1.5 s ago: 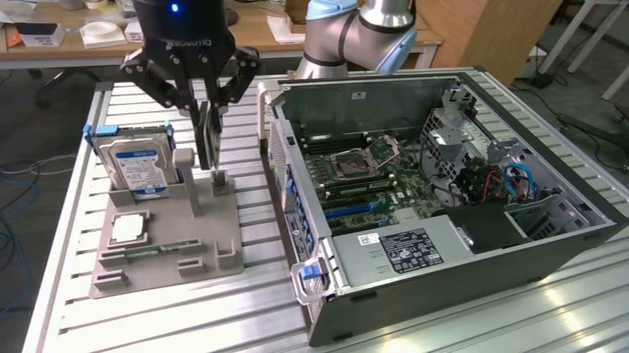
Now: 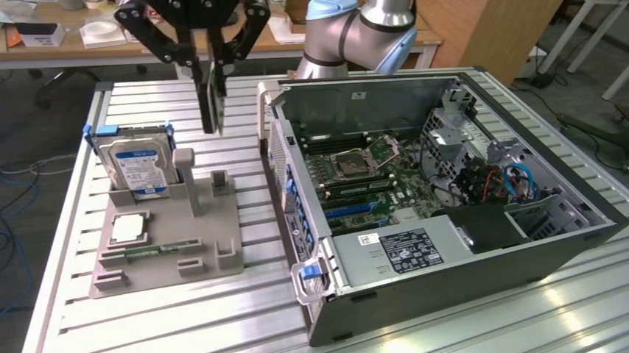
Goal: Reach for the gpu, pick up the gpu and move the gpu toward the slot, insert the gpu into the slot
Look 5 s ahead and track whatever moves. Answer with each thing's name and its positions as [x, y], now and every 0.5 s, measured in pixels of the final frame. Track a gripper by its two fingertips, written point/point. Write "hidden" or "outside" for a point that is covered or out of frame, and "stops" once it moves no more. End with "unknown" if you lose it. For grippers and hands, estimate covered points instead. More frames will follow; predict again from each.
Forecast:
graphics card: [211, 88] [227, 84] [242, 81] [257, 78] [270, 78] [283, 78] [296, 78] [310, 79] [324, 80] [337, 81] [351, 81]
gripper: [221, 96]/[205, 97] [237, 93]/[221, 94] [251, 91]/[235, 92] [264, 89]/[249, 90] [277, 87]/[262, 88] [289, 85]/[274, 86] [301, 83]/[286, 84] [312, 82]/[298, 83] [326, 82]/[312, 82] [339, 82]/[326, 83] [353, 82]/[340, 82]

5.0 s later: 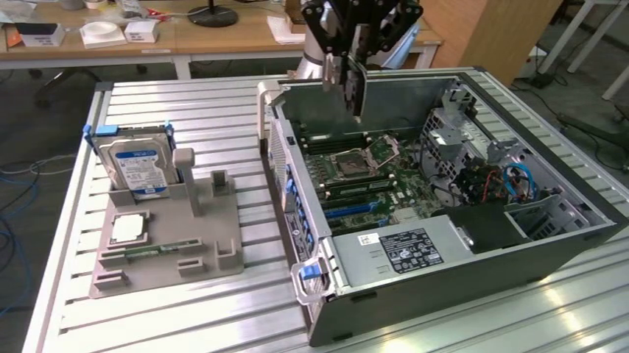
graphics card: [351, 81] [363, 81] [375, 81] [387, 81] [399, 81] stops
gripper: [353, 82]/[340, 82] [367, 81]/[354, 81] [380, 80]/[367, 80] [392, 79]/[379, 79] [404, 78]/[392, 79] stops

